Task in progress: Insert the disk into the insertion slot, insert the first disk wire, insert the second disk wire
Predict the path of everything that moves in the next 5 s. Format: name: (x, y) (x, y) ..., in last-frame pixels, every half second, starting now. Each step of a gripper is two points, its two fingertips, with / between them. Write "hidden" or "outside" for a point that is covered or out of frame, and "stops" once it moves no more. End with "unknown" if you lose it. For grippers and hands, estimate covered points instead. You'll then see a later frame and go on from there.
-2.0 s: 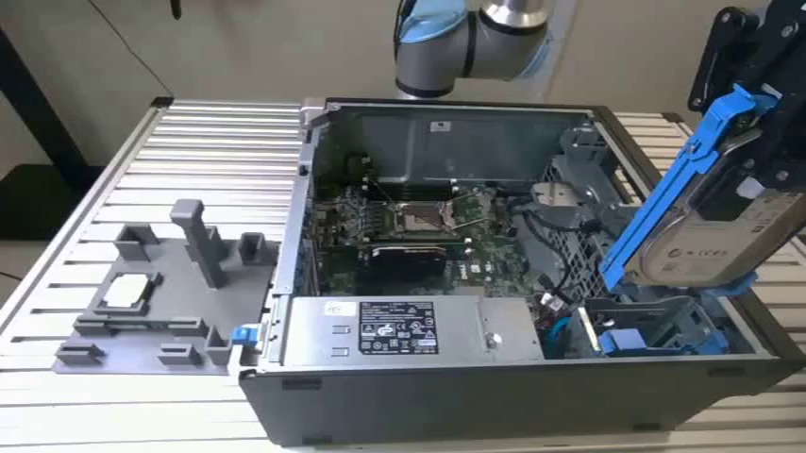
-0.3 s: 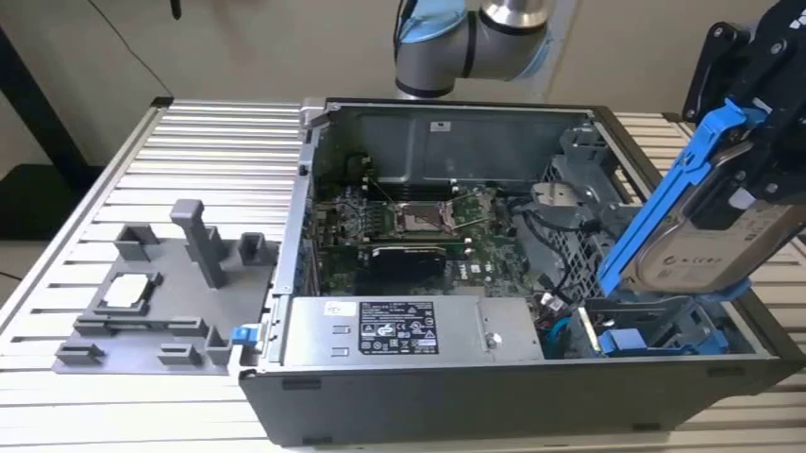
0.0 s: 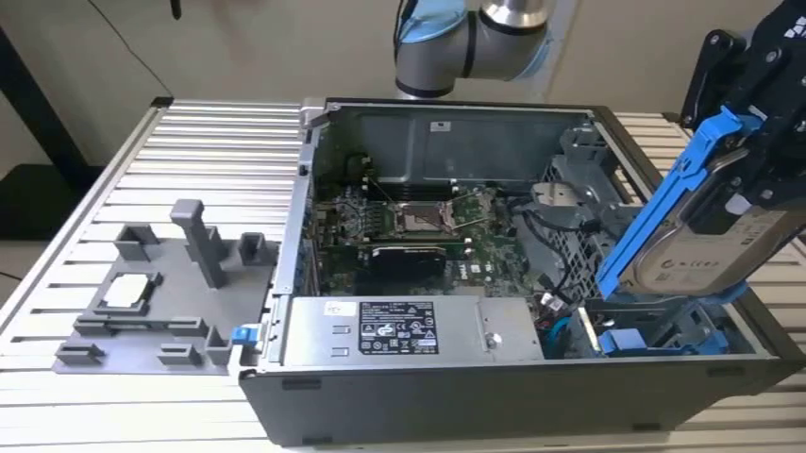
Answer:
hard disk in blue caddy: (714, 220) (710, 227) (707, 232) (704, 238) (701, 242) (699, 246) (698, 250) (695, 254) (692, 257) (689, 260) (684, 263)
gripper: (687, 201)/(706, 225) (684, 207)/(703, 230) (681, 213)/(700, 237) (680, 219)/(698, 242) (678, 223)/(696, 246) (677, 227)/(695, 251) (678, 231)/(696, 254) (676, 233)/(693, 257) (672, 238)/(688, 261) (670, 241)/(687, 264) (666, 242)/(682, 264)

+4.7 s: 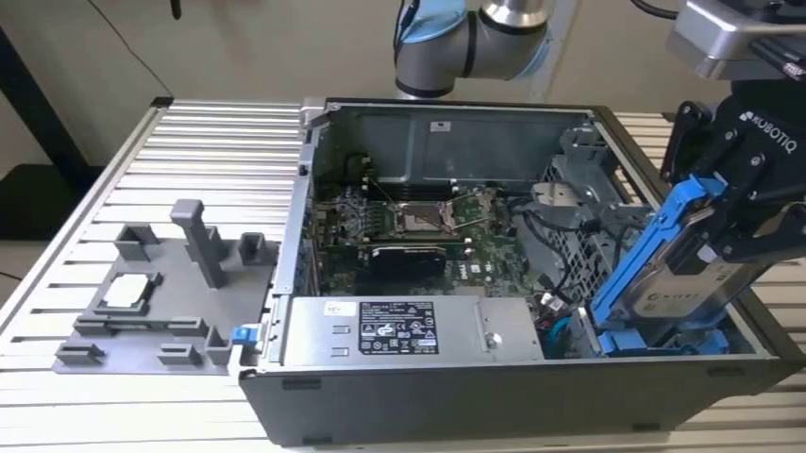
hard disk in blue caddy: (688, 262) (682, 264) (677, 267) (673, 272) (668, 278) (665, 283) (663, 286) (660, 290) (658, 293) (655, 299) (650, 306)
gripper: (669, 242)/(685, 265) (663, 242)/(679, 264) (658, 247)/(673, 269) (653, 253)/(667, 275) (648, 260)/(662, 282) (644, 266)/(657, 288) (640, 272)/(653, 293) (639, 274)/(652, 295) (639, 274)/(652, 295) (636, 267)/(656, 301) (634, 264)/(659, 304)

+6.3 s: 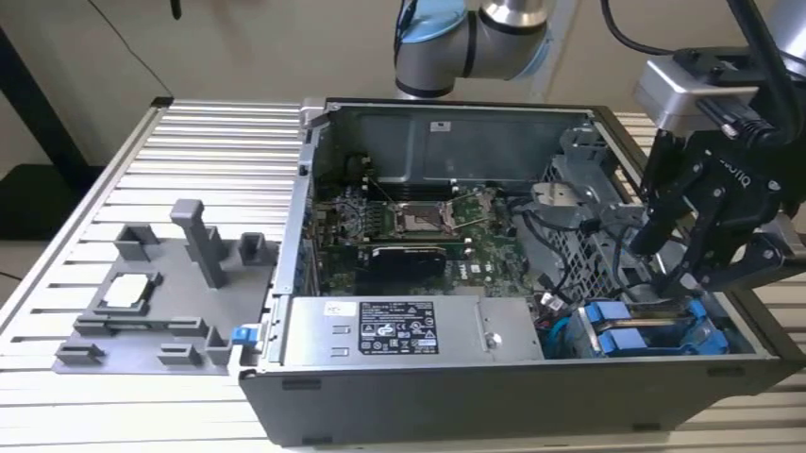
gripper: (646, 249)/(673, 289) (657, 246)/(684, 286) (673, 242)/(702, 282) (674, 237)/(701, 277) (677, 233)/(705, 274) (684, 233)/(713, 273) (689, 234)/(719, 273) (693, 234)/(724, 274) stops

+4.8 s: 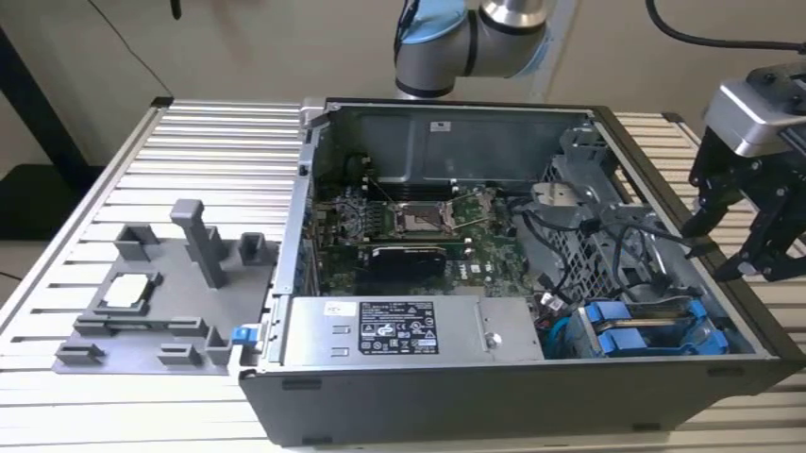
gripper: (695, 231)/(726, 270) (695, 229)/(727, 268) (695, 228)/(727, 267) (695, 228)/(727, 268) (696, 230)/(725, 266) (700, 236)/(720, 261) (701, 238)/(718, 260) (706, 245)/(713, 253) stops

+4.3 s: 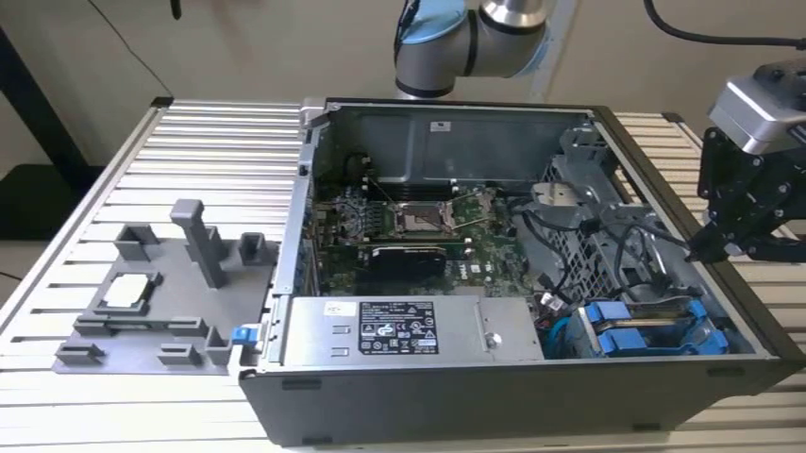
black disk cable: (650, 243) (650, 243) (649, 243) (645, 246) (642, 250) (639, 252) (638, 255) (638, 258) stops
gripper: (704, 243)/(711, 252) (704, 243)/(711, 252) (703, 245)/(710, 254) (698, 250)/(705, 259) (690, 256)/(697, 264) (685, 262)/(691, 270) (683, 268)/(689, 277) (678, 274)/(685, 283) (679, 282)/(685, 291) (680, 288)/(686, 297) (680, 289)/(686, 298)

